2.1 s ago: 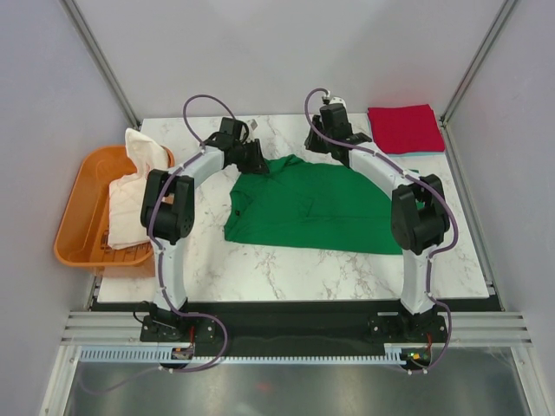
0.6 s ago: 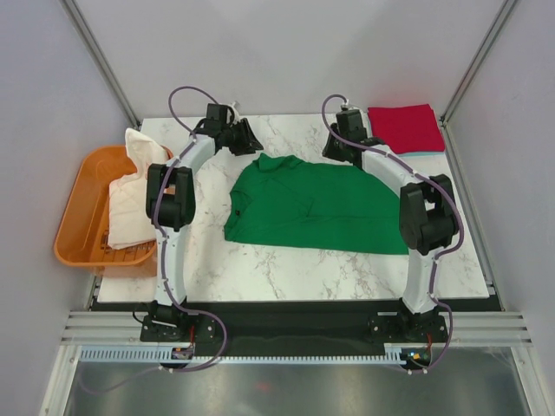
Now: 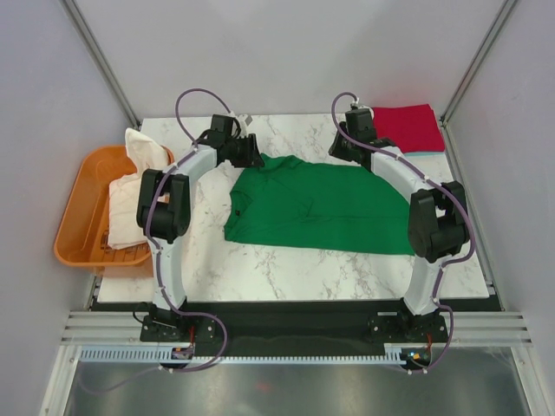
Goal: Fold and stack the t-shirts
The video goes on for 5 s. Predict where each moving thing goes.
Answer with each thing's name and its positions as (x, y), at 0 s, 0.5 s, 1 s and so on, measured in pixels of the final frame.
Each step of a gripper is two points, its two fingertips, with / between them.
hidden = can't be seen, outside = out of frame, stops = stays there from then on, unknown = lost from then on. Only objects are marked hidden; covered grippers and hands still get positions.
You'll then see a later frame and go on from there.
robot's left gripper: (255, 165)/(263, 165) (258, 166)/(265, 167) (260, 170)/(267, 172) (261, 171)/(267, 172) (270, 164)/(270, 164) (267, 152)/(267, 152) (268, 152)/(268, 152) (262, 151)/(262, 151) (254, 155)/(254, 155) (250, 173)/(250, 173) (243, 189)/(243, 189)
robot's right gripper: (331, 151)/(335, 152) (331, 152)/(335, 153) (332, 152)/(336, 153) (332, 152)/(337, 153) (390, 149)/(395, 152) (416, 167)/(421, 171) (415, 168)/(420, 171) (419, 169)/(419, 169) (427, 163)/(427, 163) (428, 178)/(428, 178) (429, 195)/(429, 195)

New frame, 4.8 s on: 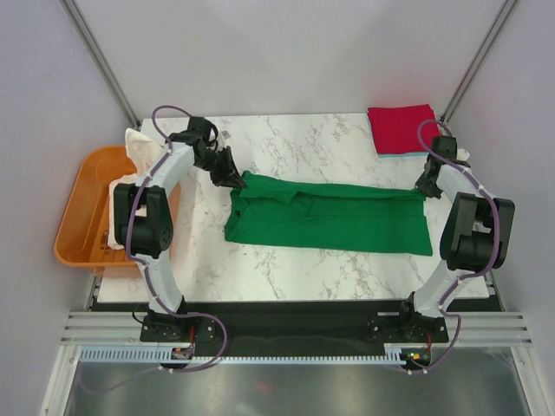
robot's left gripper: (245, 186)/(245, 186) (243, 204)/(243, 204) (242, 214)/(242, 214) (241, 217)/(241, 217) (241, 225)/(241, 225) (241, 226)/(241, 226) (238, 229)/(242, 227) (241, 184)/(251, 181) (251, 181)/(258, 179) (247, 187)/(251, 186) (242, 173)/(253, 169)
robot's right gripper: (426, 194)/(426, 194) (429, 202)/(429, 202) (428, 208)/(430, 210) (421, 199)/(426, 202) (417, 195)/(417, 195) (418, 192)/(418, 192) (418, 190)/(419, 190) (419, 188)/(425, 192) (416, 199)/(420, 202) (425, 207)/(425, 207) (412, 184)/(419, 188)

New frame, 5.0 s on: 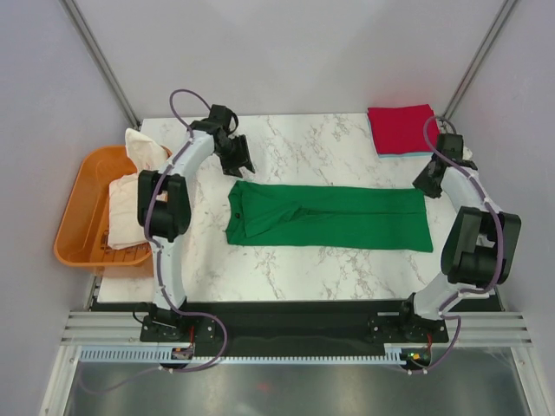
robot's left gripper: (243, 175)/(254, 171) (245, 215)/(255, 211) (247, 227)/(256, 223) (243, 221)/(253, 217) (243, 225)/(252, 221) (244, 233)/(253, 228) (246, 233)/(254, 229) (247, 232)/(253, 229) (250, 234)/(252, 233) (252, 225)/(252, 225) (252, 222)/(252, 222)
robot's right gripper: (417, 188)/(423, 192) (310, 202)/(321, 202) (285, 223)/(293, 221) (283, 219)/(289, 217) (285, 211)/(285, 211) (290, 215)/(290, 215) (291, 217)/(291, 217) (291, 215)/(291, 215) (291, 214)/(291, 214) (293, 214)/(293, 214) (302, 211)/(302, 211)

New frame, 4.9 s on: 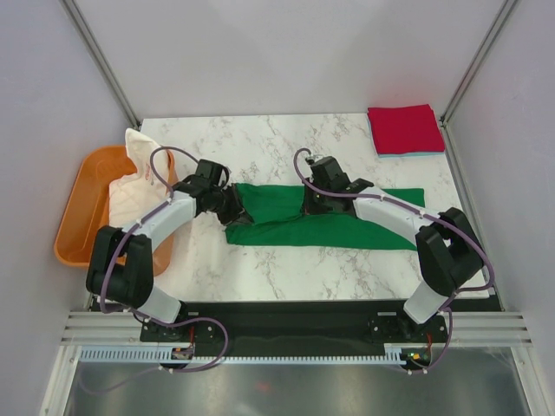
green t-shirt: (329, 217) (328, 217) (327, 218) (326, 218) (326, 218) (325, 218) (325, 218) (326, 215) (327, 207) (327, 202) (327, 198)
robot's left gripper: (252, 221)/(252, 221) (253, 243)/(253, 243) (250, 247)/(255, 245) (252, 196)/(258, 193) (242, 196)/(245, 194) (239, 193)/(244, 191) (243, 186)/(248, 183) (244, 195)/(249, 193) (257, 159)/(263, 156) (259, 143)/(266, 137) (273, 190)/(280, 186)
robot's right gripper: (302, 211)/(302, 211) (302, 218)/(302, 218) (305, 226)/(308, 226) (304, 225)/(312, 224) (311, 226)/(311, 226) (313, 224)/(313, 224) (304, 211)/(307, 211) (302, 215)/(305, 215) (302, 190)/(317, 190) (307, 195)/(325, 196) (321, 187)/(341, 188)

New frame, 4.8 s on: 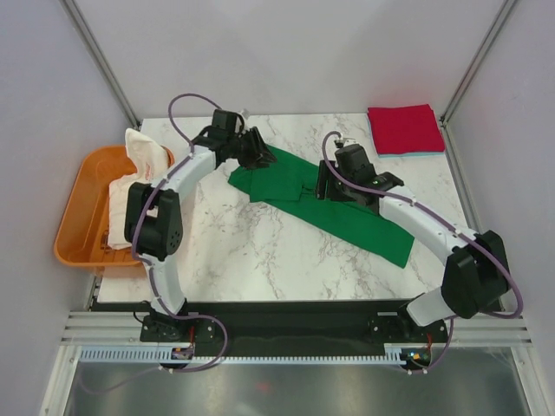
green t-shirt: (327, 202) (327, 194) (326, 186) (323, 185) (323, 185) (323, 185) (322, 186) (314, 197) (307, 207) stops
robot's left gripper: (269, 165)/(276, 161) (261, 192)/(268, 189) (264, 154)/(270, 150) (268, 160)/(276, 155) (326, 236)/(335, 234) (346, 250)/(352, 248) (349, 251)/(352, 251) (318, 269)/(320, 268) (280, 278)/(287, 275) (267, 223)/(275, 220) (283, 168)/(290, 165)
robot's right gripper: (315, 192)/(334, 193) (327, 185)/(346, 186) (331, 183)/(351, 185) (336, 183)/(356, 185) (354, 172)/(375, 175) (360, 172)/(380, 176) (358, 175)/(379, 178) (354, 182)/(374, 185) (342, 238)/(358, 239) (343, 260)/(358, 262) (353, 268)/(360, 270)

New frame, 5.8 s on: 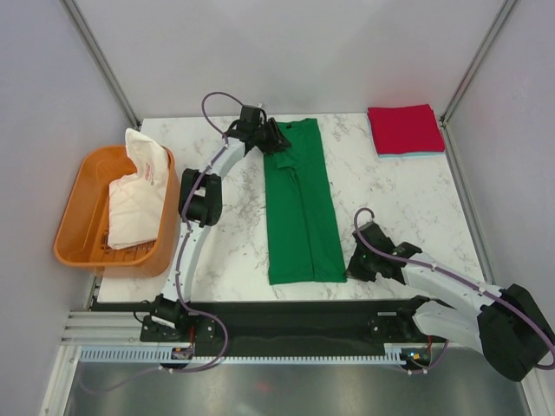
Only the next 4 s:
robot's left gripper: (284, 149)/(290, 145) (278, 154)/(285, 149) (237, 154)/(244, 149) (220, 188)/(227, 183) (213, 190)/(220, 185) stops
robot's right gripper: (345, 275)/(345, 275) (341, 266)/(347, 268) (305, 176)/(311, 175) (279, 177)/(287, 168) (277, 173)/(281, 164) (279, 169)/(279, 168) (280, 156)/(280, 156) (306, 149)/(306, 149) (305, 152)/(305, 152)

